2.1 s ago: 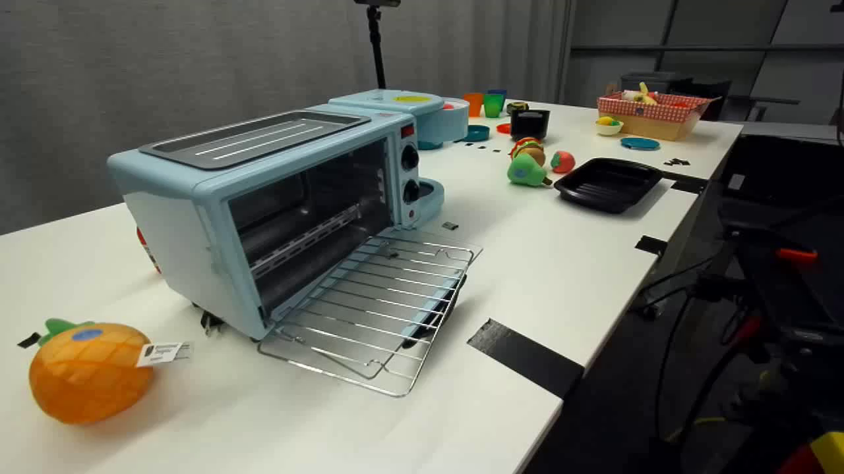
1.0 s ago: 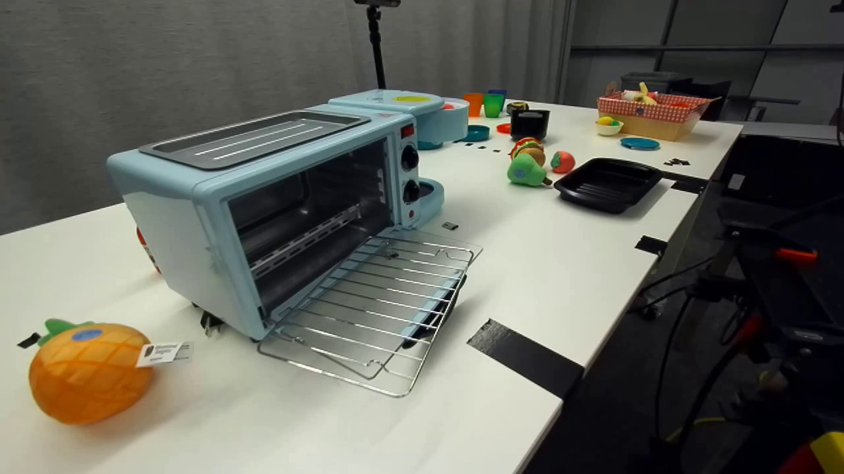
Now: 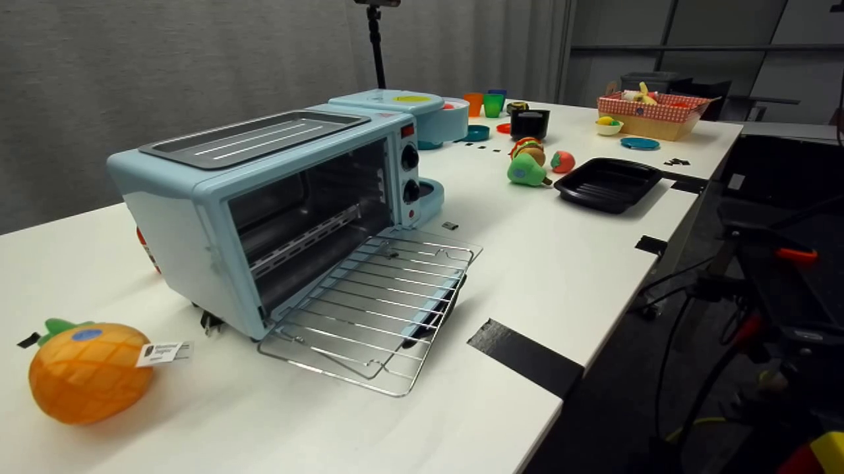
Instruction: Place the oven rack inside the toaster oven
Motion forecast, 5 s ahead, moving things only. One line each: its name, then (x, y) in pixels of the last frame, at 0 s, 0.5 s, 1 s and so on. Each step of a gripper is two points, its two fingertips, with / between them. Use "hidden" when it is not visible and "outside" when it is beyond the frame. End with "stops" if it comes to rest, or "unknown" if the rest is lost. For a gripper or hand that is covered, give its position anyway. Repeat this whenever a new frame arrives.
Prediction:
black robot gripper: outside outside (550, 54)/(594, 62) (550, 75)/(594, 78) (521, 152)/(579, 145) (473, 229)/(552, 221) (433, 290)/(529, 286) (409, 315)/(513, 310) (405, 312)/(505, 310) (409, 318)/(502, 316) (412, 339)/(505, 333)

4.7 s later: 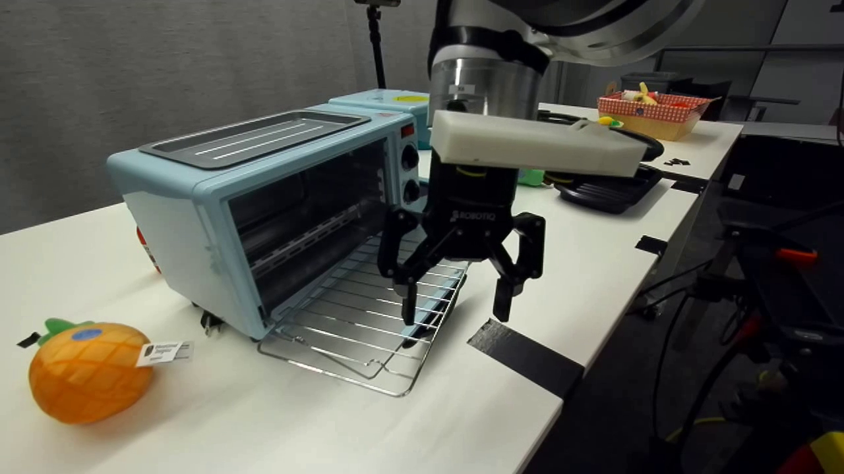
wire oven rack: (376, 309) (376, 309) (376, 309) (376, 309) (378, 307) (388, 301) (395, 300) (396, 296) (388, 284) (375, 262) (355, 233)
black robot gripper: (407, 324)/(500, 320) (414, 347)/(508, 340) (418, 362)/(514, 353) (416, 357)/(510, 350) (414, 356)/(507, 349) (416, 366)/(497, 361) (428, 353)/(461, 358) (432, 342)/(440, 353) (423, 325)/(431, 334) (400, 287)/(410, 296) (380, 240)/(391, 251)

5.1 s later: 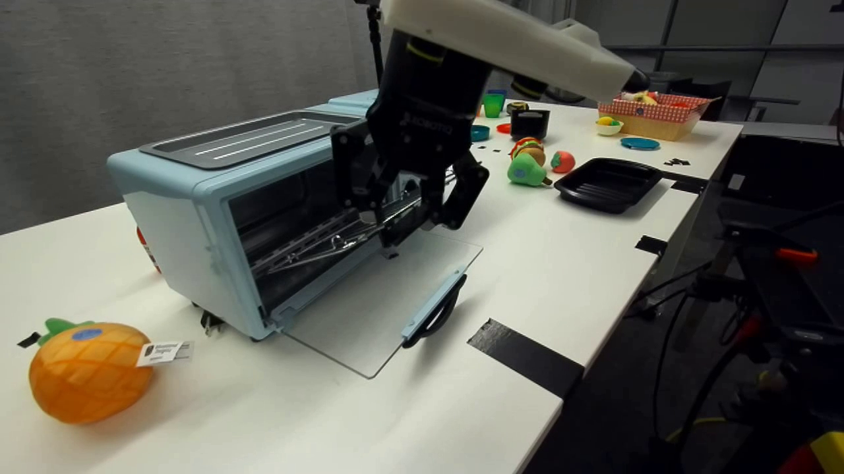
wire oven rack: (352, 229) (343, 212) (342, 211) (341, 211) (338, 207) (336, 204) (327, 196) (324, 192) (324, 192) (323, 185) (323, 166)
black robot gripper: (377, 234)/(389, 245) (372, 200)/(385, 209) (367, 202)/(380, 211) (362, 203)/(375, 212) (355, 197)/(369, 206) (348, 192)/(362, 200) (335, 179)/(350, 187) (328, 171)/(343, 179) (326, 170)/(340, 178) (322, 167)/(336, 175) (314, 160)/(329, 167)

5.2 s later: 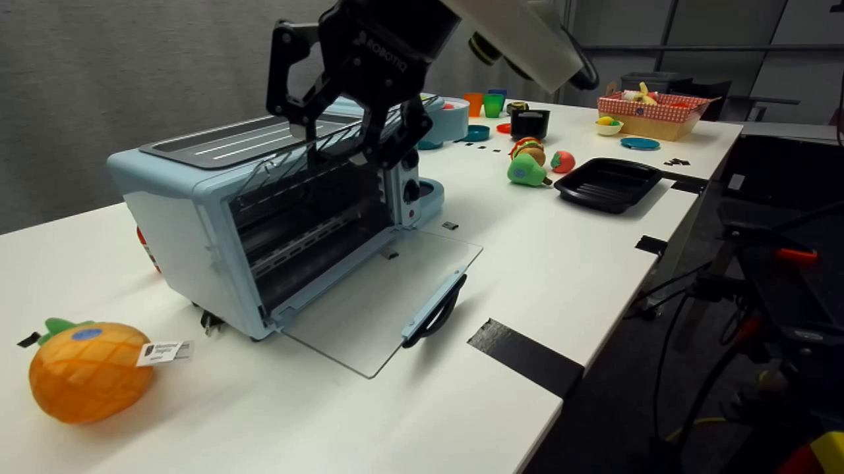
wire oven rack: (324, 159) (321, 177) (320, 195) (316, 201) (311, 203) (308, 206) (307, 208) (301, 221) (297, 230) stops
black robot gripper: (311, 158)/(326, 165) (305, 178)/(321, 187) (311, 204)/(327, 212) (306, 214)/(330, 227) (297, 218)/(336, 238) (286, 215)/(368, 241) (283, 215)/(367, 243) (268, 215)/(360, 245) (256, 213)/(354, 246) (251, 203)/(352, 239) (265, 192)/(351, 226)

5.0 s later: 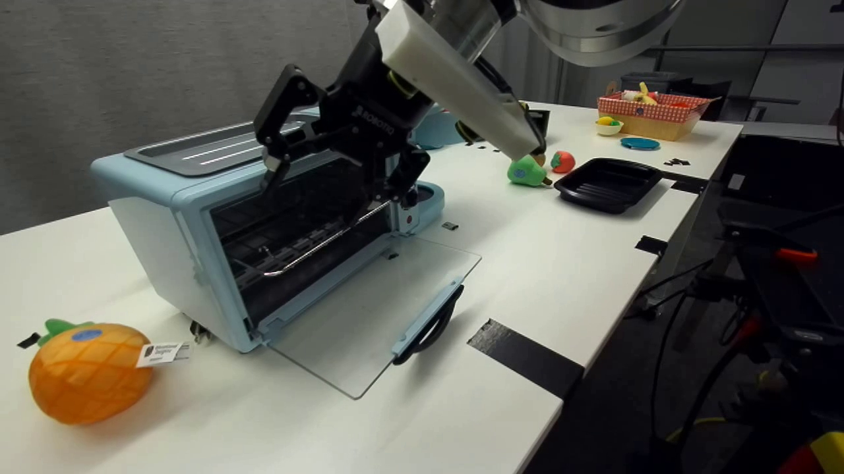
wire oven rack: (297, 230) (297, 230) (297, 230) (297, 230) (285, 228) (272, 219) (264, 212) stops
black robot gripper: (265, 192)/(351, 226) (294, 254)/(324, 260) (332, 253)/(350, 257) (371, 247)/(380, 251) (358, 232)/(366, 236) (328, 229)/(336, 233) (311, 232)/(319, 235) (309, 241)/(317, 244) (316, 223)/(335, 225) (328, 176)/(366, 178) (334, 132)/(396, 132)

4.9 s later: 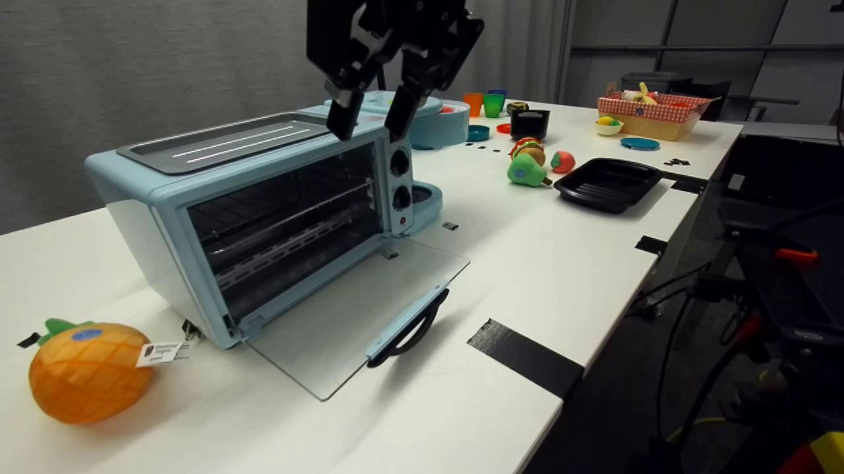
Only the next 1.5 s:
black robot gripper: (338, 136)/(393, 137) (323, 119)/(410, 115) stops

